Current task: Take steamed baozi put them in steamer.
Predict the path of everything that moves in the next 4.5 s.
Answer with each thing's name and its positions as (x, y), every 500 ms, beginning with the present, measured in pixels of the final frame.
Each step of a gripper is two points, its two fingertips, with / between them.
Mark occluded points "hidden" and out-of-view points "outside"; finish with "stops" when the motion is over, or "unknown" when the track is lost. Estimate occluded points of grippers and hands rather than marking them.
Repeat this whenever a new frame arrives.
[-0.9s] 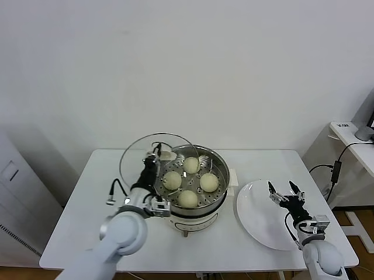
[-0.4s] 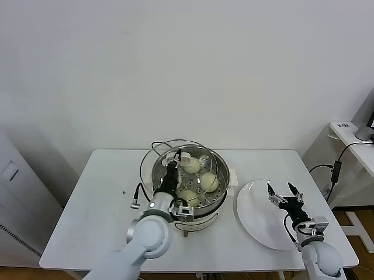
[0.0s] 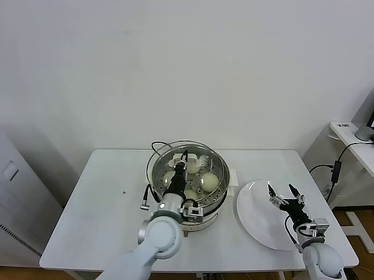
robot's left gripper: (185, 151)/(185, 153) (190, 154)/(190, 155) (191, 156)/(191, 157) (188, 156)/(189, 162) (180, 155)/(191, 175) (132, 146)/(156, 157) (102, 166)/(124, 170) (101, 183)/(123, 186) (103, 187)/(124, 190) (103, 189)/(125, 190)
robot's right gripper: (291, 186)/(272, 185) (292, 187)/(272, 187) (291, 188)/(272, 187) (291, 188)/(272, 187) (289, 187)/(270, 187) (293, 186)/(273, 186) (301, 190)/(280, 190) (302, 195)/(280, 194) (299, 197)/(278, 195) (299, 197)/(278, 196)

